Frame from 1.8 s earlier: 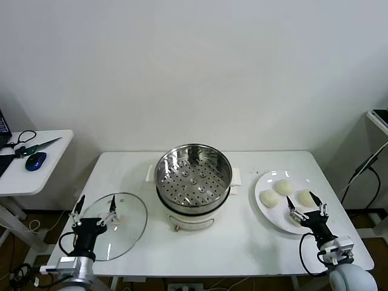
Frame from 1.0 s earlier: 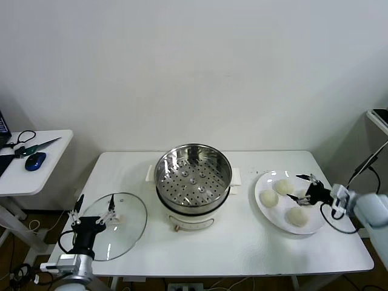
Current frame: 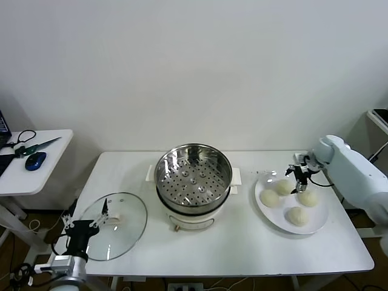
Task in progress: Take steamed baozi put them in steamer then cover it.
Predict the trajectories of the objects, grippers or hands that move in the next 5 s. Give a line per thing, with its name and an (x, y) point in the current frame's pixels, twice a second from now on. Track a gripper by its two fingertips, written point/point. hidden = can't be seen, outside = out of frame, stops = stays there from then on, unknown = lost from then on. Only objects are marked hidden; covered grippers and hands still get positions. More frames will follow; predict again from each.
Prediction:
white baozi: (284, 187) (284, 187) (283, 187) (283, 181) (263, 144) (217, 145) (198, 149) (195, 156) (193, 162) stops
robot's left gripper: (76, 198)/(105, 198) (73, 200)/(102, 200) (72, 201)/(101, 200) (71, 202)/(100, 201) (72, 203)/(101, 202) (74, 203)/(103, 203) (73, 205)/(102, 204) stops
robot's right gripper: (287, 179)/(292, 197) (283, 181)/(289, 199) (283, 182)/(288, 197) (282, 169)/(288, 183) (245, 134)/(258, 147) (197, 142)/(214, 147) (183, 160)/(201, 160) (182, 166)/(203, 166) (189, 155)/(211, 156) (232, 142)/(249, 157) (264, 170)/(273, 188)

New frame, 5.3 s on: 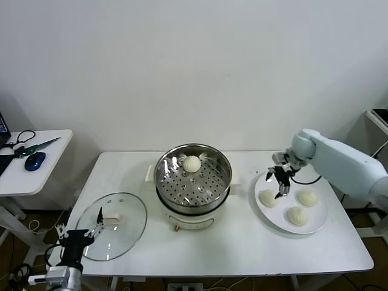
white baozi: (269, 198) (269, 198) (268, 197) (266, 188) (251, 150) (205, 144) (181, 166) (174, 179) (173, 182) stops
robot's left gripper: (70, 207)/(101, 206) (73, 208)/(103, 208) (74, 209)/(104, 209) (75, 209)/(105, 209) (81, 205)/(111, 205) (85, 202)/(115, 203) (84, 199)/(113, 201) (83, 198)/(113, 200) (84, 198)/(114, 200) (85, 196)/(115, 198) (82, 198)/(112, 200)
robot's right gripper: (270, 184)/(277, 203) (270, 191)/(276, 209) (269, 192)/(274, 207) (268, 181)/(273, 197) (248, 139)/(252, 155) (202, 140)/(206, 157) (178, 162)/(182, 179) (175, 172)/(179, 190) (178, 168)/(183, 187) (219, 155)/(226, 175) (273, 176)/(281, 198)

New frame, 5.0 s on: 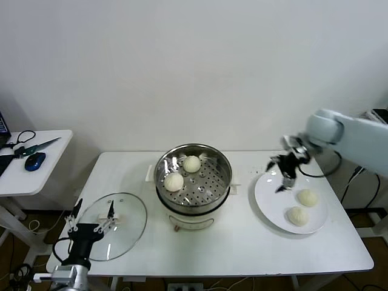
white baozi: (298, 216) (298, 216) (298, 216) (298, 215) (283, 193) (265, 166) (233, 164) (197, 180) (190, 196) stops
robot's left gripper: (82, 198)/(112, 200) (82, 202)/(112, 203) (82, 202)/(112, 204) (82, 204)/(112, 206) (82, 205)/(112, 206) (84, 205)/(114, 207) (83, 207)/(113, 209) (79, 212)/(109, 213) stops
robot's right gripper: (273, 176)/(281, 198) (300, 203)/(310, 225) (299, 207)/(309, 227) (295, 208)/(303, 226) (291, 204)/(300, 220) (265, 161)/(281, 173) (214, 154)/(234, 158) (186, 186)/(206, 185) (180, 200)/(203, 197) (181, 190)/(205, 189) (210, 152)/(230, 164)

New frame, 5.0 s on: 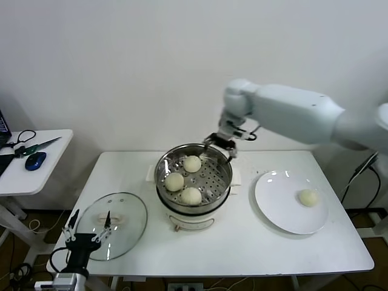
white baozi: (308, 198) (308, 198) (308, 198) (308, 198) (308, 196) (305, 188) (298, 176) (257, 141) (216, 153) (212, 168) (210, 177)
robot's left gripper: (79, 209)/(109, 210) (79, 208)/(109, 210) (79, 210)/(109, 211) (80, 212)/(110, 213) (81, 213)/(111, 215) (81, 214)/(111, 215) (85, 211)/(115, 213) (93, 210)/(122, 213) stops
robot's right gripper: (210, 152)/(230, 164) (266, 157)/(277, 176) (301, 179)/(311, 198) (309, 189)/(318, 208) (307, 191)/(315, 210) (306, 191)/(312, 207) (297, 168)/(303, 185) (255, 133)/(258, 150) (217, 146)/(220, 164) (211, 165)/(215, 182) (211, 168)/(214, 187)

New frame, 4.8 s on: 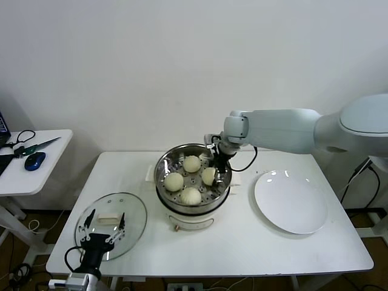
round glass lid: (111, 226) (111, 226) (111, 226) (111, 226) (111, 226) (111, 226) (111, 226) (111, 226) (111, 226) (109, 225) (96, 218)
robot's left gripper: (95, 209)/(124, 212) (95, 206)/(124, 210) (93, 204)/(121, 208) (89, 199)/(119, 203) (85, 198)/(114, 207) (97, 204)/(110, 221) (107, 208)/(112, 224) (104, 201)/(109, 216) (106, 197)/(110, 211) (110, 202)/(111, 206) (99, 197)/(99, 198)
robot's right gripper: (211, 168)/(214, 186) (211, 165)/(214, 184) (209, 149)/(210, 170) (221, 132)/(212, 151) (254, 134)/(237, 148) (278, 156)/(258, 165) (287, 173)/(266, 181) (289, 181)/(268, 188) (291, 183)/(270, 190) (291, 184)/(270, 191) (294, 182)/(273, 189)

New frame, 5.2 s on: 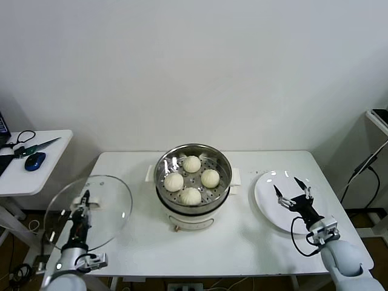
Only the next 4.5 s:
round glass lid: (89, 214) (93, 189) (134, 182) (175, 175) (187, 174) (192, 174) stops
robot's left gripper: (90, 191)/(90, 192) (88, 164)/(89, 166) (136, 147)/(136, 148) (175, 148)/(176, 150) (193, 149)/(193, 151) (192, 150)/(192, 152) (192, 152)/(193, 153) (192, 153)/(192, 154) (191, 150)/(192, 158) (180, 149)/(184, 167)
robot's right gripper: (295, 181)/(274, 189) (293, 181)/(273, 189) (294, 182)/(274, 190) (299, 185)/(279, 193) (301, 187)/(281, 195) (301, 188)/(281, 196) (301, 188)/(281, 196) (303, 187)/(283, 195) stops

